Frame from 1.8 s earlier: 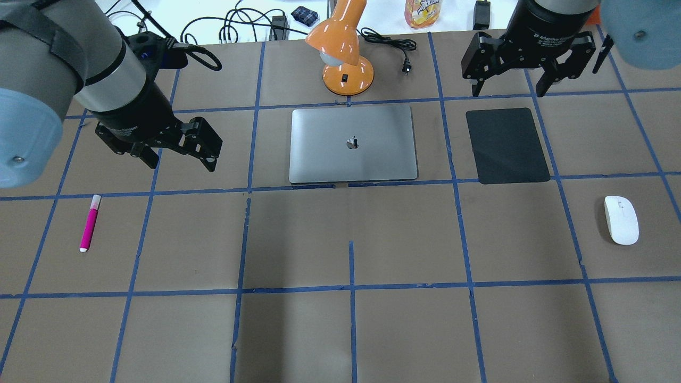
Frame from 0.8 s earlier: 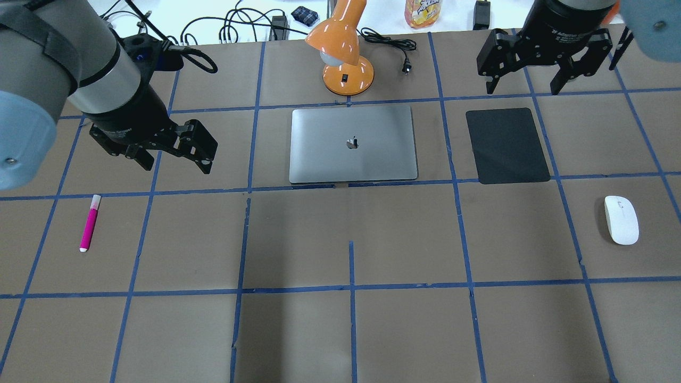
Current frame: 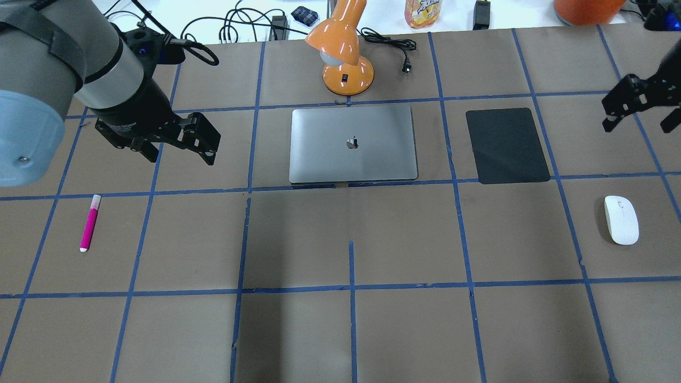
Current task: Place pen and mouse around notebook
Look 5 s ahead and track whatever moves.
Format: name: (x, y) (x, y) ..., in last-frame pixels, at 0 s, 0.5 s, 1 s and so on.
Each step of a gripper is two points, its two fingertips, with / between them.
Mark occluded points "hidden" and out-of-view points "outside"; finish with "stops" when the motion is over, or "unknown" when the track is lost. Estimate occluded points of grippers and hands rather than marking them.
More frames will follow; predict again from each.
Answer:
white computer mouse: (621, 219) (621, 219) (621, 219) (621, 219) (623, 219) (627, 218) (614, 180) (573, 140) (522, 131) (510, 132) (510, 132)
robot's left gripper: (159, 158)/(211, 161) (146, 152)/(196, 153) (91, 154)/(139, 151) (31, 169)/(75, 168) (38, 191)/(77, 193) (57, 205)/(95, 206) (61, 216)/(97, 216) (68, 220)/(103, 219) (78, 216)/(109, 215) (94, 215)/(100, 215) (90, 213)/(96, 212)
robot's right gripper: (607, 128)/(661, 130) (611, 204)/(658, 209) (606, 226)/(650, 230) (607, 226)/(649, 230) (610, 223)/(649, 226) (612, 223)/(641, 225) (618, 196)/(647, 197) (562, 141)/(589, 138) (506, 133)/(529, 132) (499, 136)/(523, 135) (501, 131)/(538, 129)

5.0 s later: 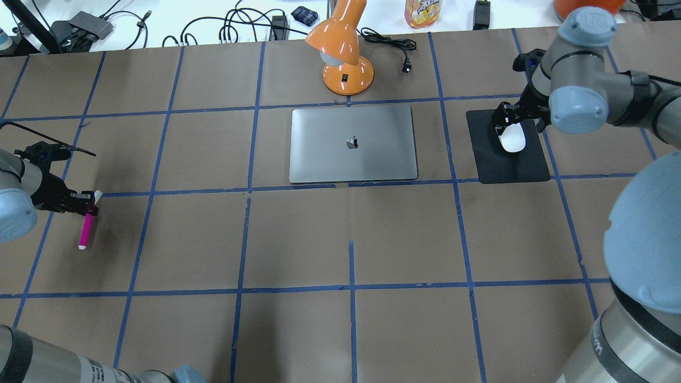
pink pen: (89, 220) (101, 214) (120, 205) (161, 193) (221, 189) (267, 196) (298, 197) (325, 202) (344, 204) (350, 208) (350, 211)
robot's left gripper: (90, 213)/(96, 212) (95, 205)/(102, 204) (115, 197)/(122, 195) (157, 186)/(163, 182) (218, 186)/(223, 181) (262, 194)/(267, 189) (283, 196)/(286, 190) (310, 204)/(313, 198) (330, 204)/(332, 198) (336, 213)/(339, 204) (327, 208)/(339, 182)
robot's right gripper: (501, 131)/(537, 129) (517, 115)/(562, 115) (467, 125)/(522, 129) (440, 117)/(498, 120) (458, 95)/(518, 99) stops

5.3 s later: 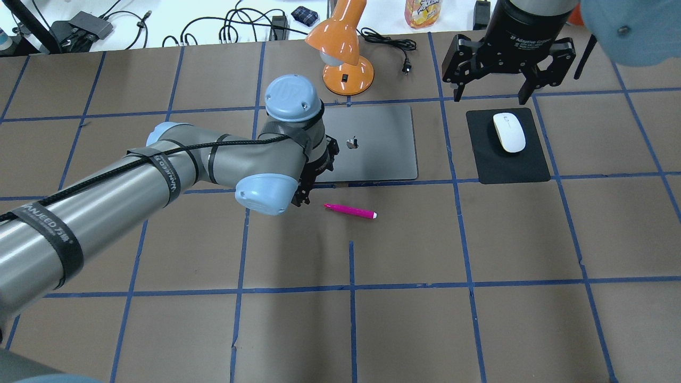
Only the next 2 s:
robot's left gripper: (304, 200)/(326, 170) (254, 180)/(288, 160) (203, 166)/(243, 158) (159, 163)/(205, 159) (138, 162)/(189, 160)

